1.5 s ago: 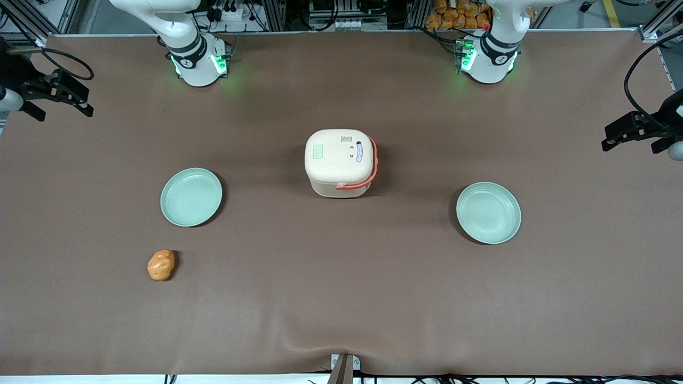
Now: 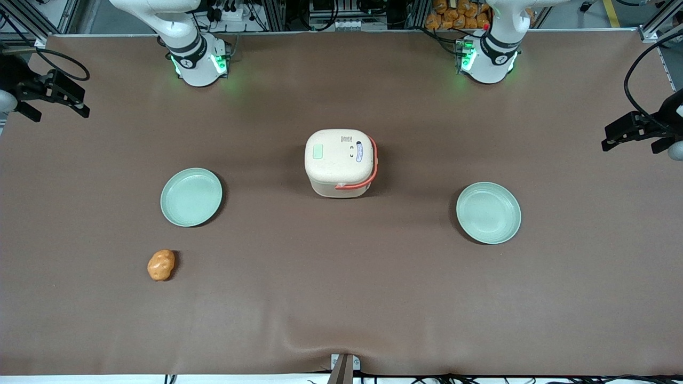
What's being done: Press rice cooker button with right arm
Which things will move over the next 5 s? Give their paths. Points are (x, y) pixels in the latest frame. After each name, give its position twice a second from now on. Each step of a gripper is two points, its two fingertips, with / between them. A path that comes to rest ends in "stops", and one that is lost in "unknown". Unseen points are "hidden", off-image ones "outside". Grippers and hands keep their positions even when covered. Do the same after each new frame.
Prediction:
gripper: (43, 119)/(88, 115) (53, 123)/(97, 118) (110, 121)/(141, 116) (192, 115)/(214, 113) (258, 130)/(271, 130) (299, 144)/(302, 144) (316, 149)/(316, 149) (318, 151)/(318, 151) stops

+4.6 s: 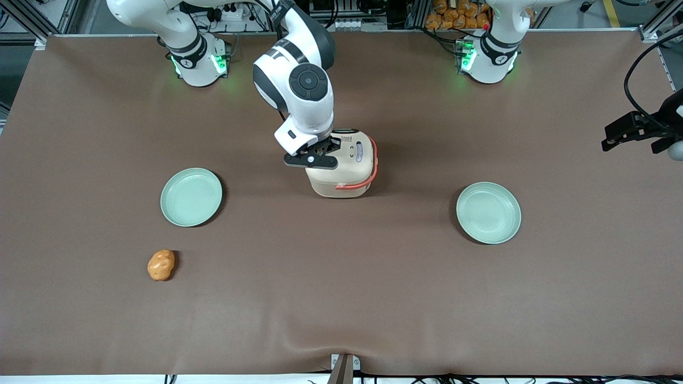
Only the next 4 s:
gripper: (317, 154)/(318, 154) (318, 155)/(318, 155) (314, 147)/(315, 147) (308, 130)/(308, 130) (286, 118)/(287, 118) (205, 101)/(227, 100) (98, 111)/(143, 106) (56, 123)/(101, 120) (58, 118)/(102, 114)

